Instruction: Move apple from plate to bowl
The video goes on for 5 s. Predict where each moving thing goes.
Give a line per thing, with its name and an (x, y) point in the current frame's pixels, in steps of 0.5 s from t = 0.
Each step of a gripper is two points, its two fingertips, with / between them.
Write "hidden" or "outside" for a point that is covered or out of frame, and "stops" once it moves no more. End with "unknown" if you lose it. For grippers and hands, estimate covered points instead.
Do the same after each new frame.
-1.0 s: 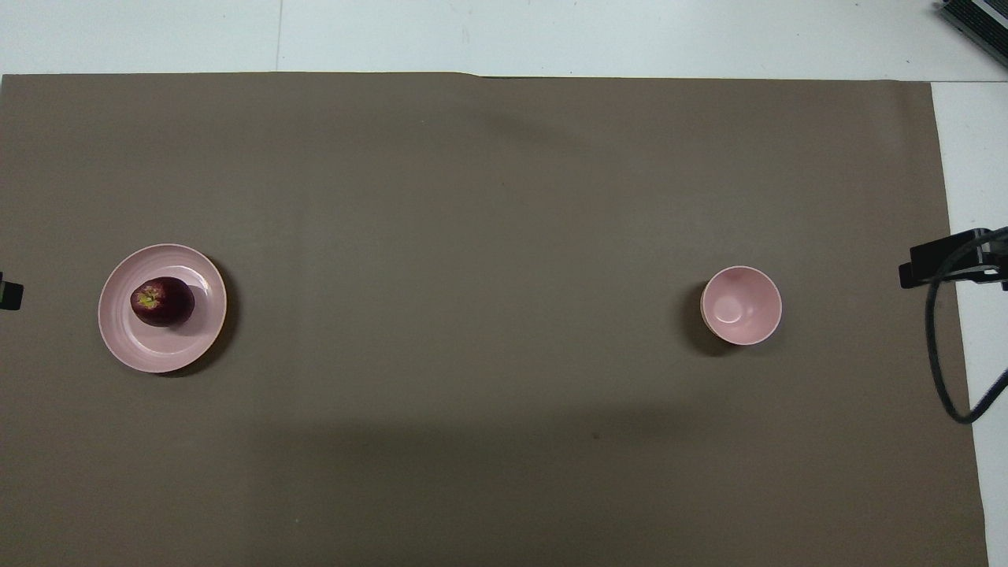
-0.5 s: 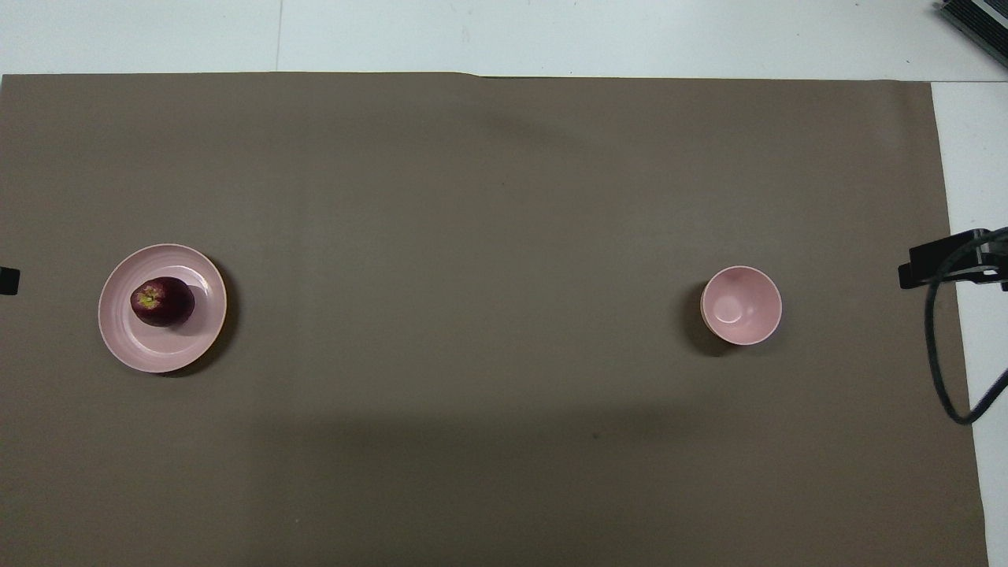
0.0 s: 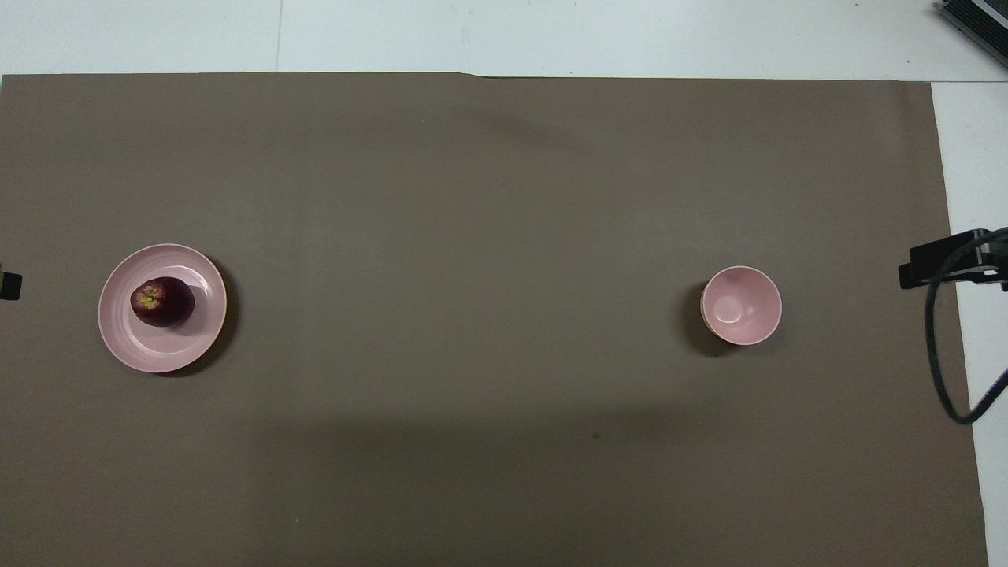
dark red apple: (162, 301) (162, 301) (162, 301) (162, 301) (162, 301) (166, 300) (168, 290) (158, 288) (321, 299) (387, 293) (438, 293)
robot's left gripper: (8, 287)/outside (10, 288)/outside (59, 280)/outside (142, 278)/(67, 275) (175, 287)/(114, 281) (182, 304)/(124, 298) (176, 291)/(139, 287) (174, 289)/(134, 283) (319, 296)/(281, 296) (395, 288)/(362, 297) (446, 287)/(414, 297)
robot's right gripper: (1002, 279)/(907, 277) (1000, 281)/(906, 280) (996, 286)/(902, 284) (980, 295)/(888, 290) (884, 300)/(800, 285) (776, 321)/(703, 289) (674, 341)/(619, 291) (554, 340)/(519, 278) (490, 327)/(469, 258) (490, 331)/(473, 264) (475, 334)/(462, 268)

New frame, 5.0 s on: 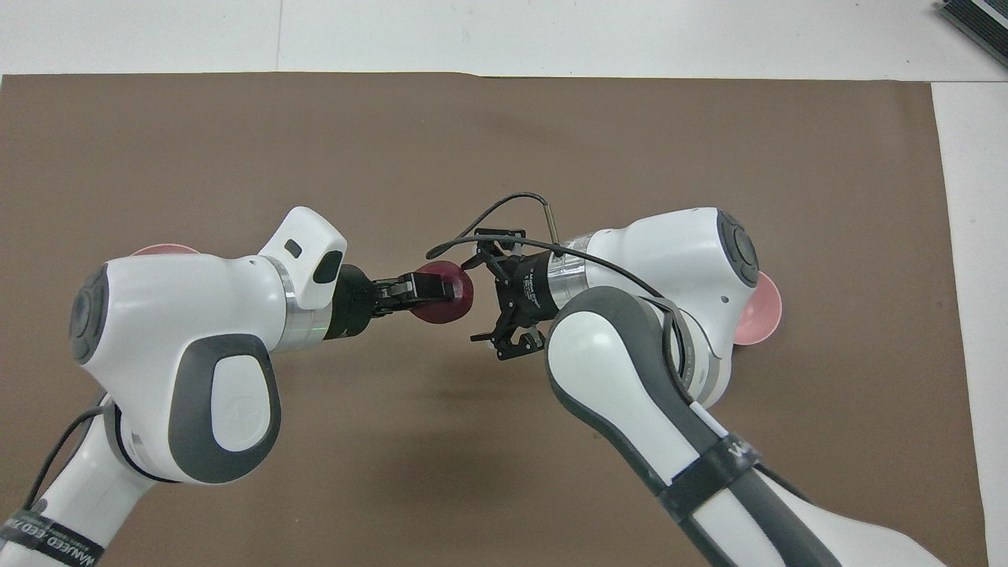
dark red apple: (441, 293) (463, 305) (464, 306) (470, 308) (511, 319) (603, 325) (708, 312) (761, 307) (742, 314) (730, 309) (728, 306)
robot's left gripper: (448, 288)/(416, 298) (473, 301)/(440, 310) (474, 299)/(440, 308) (481, 293)/(431, 307) (468, 294)/(412, 302) (374, 297)/(310, 290) (213, 246)/(138, 237) (97, 258)/(1, 247) (44, 268)/outside (37, 287)/outside (36, 291)/outside
robot's right gripper: (475, 334)/(462, 268) (469, 338)/(456, 271) (466, 333)/(454, 279) (468, 332)/(456, 282) (540, 340)/(511, 299) (614, 332)/(577, 304) (728, 309)/(686, 294) (775, 300)/(734, 296) (763, 307)/(715, 302) (790, 275)/(730, 270) (894, 257)/(817, 251)

